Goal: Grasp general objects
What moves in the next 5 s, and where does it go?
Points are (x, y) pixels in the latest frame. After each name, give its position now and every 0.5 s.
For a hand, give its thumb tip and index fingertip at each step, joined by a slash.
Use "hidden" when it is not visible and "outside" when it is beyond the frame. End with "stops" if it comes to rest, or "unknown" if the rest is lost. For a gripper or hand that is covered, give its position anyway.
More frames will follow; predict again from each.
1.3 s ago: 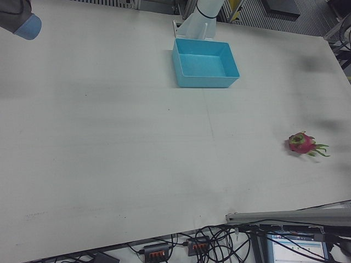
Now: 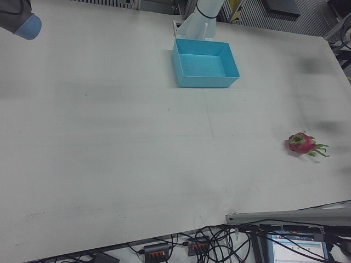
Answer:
white five-fingered robot hand: outside outside outside outside outside outside outside outside outside (299, 107)/(307, 135) (299, 114)/(307, 143)

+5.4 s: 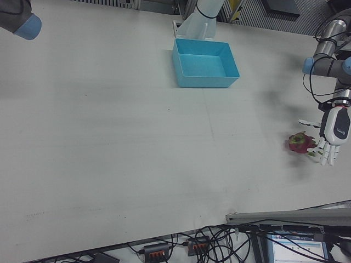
pink dragon fruit: (304, 144) (304, 144) (303, 144) (302, 144) (302, 144) (303, 144) (305, 147) (307, 150) (308, 151) (308, 149) (310, 148)
white five-fingered robot hand: (299, 121)/(308, 150) (297, 125)/(305, 154) (295, 128)/(302, 156) (293, 128)/(299, 157) (293, 129)/(300, 157) (292, 131)/(300, 157) (293, 132)/(300, 157) (294, 134)/(300, 157) (294, 136)/(300, 157) (293, 138)/(301, 157) (296, 139)/(305, 157)

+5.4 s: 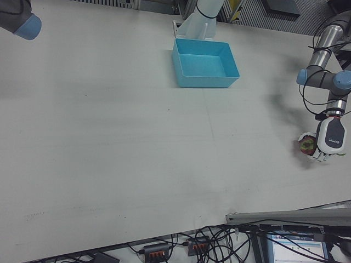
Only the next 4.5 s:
pink dragon fruit: (313, 146) (325, 134) (337, 121) (350, 108) (278, 69) (236, 39) (215, 24) (211, 26) (208, 28) (207, 28)
white five-fingered robot hand: (299, 140)/(308, 157) (314, 125)/(322, 142) (328, 111)/(337, 128) (343, 96)/(350, 114) (273, 53)/(268, 72) (233, 23)/(223, 41) (212, 9)/(201, 25) (208, 10)/(198, 27) (208, 10)/(196, 25) (211, 8)/(195, 25)

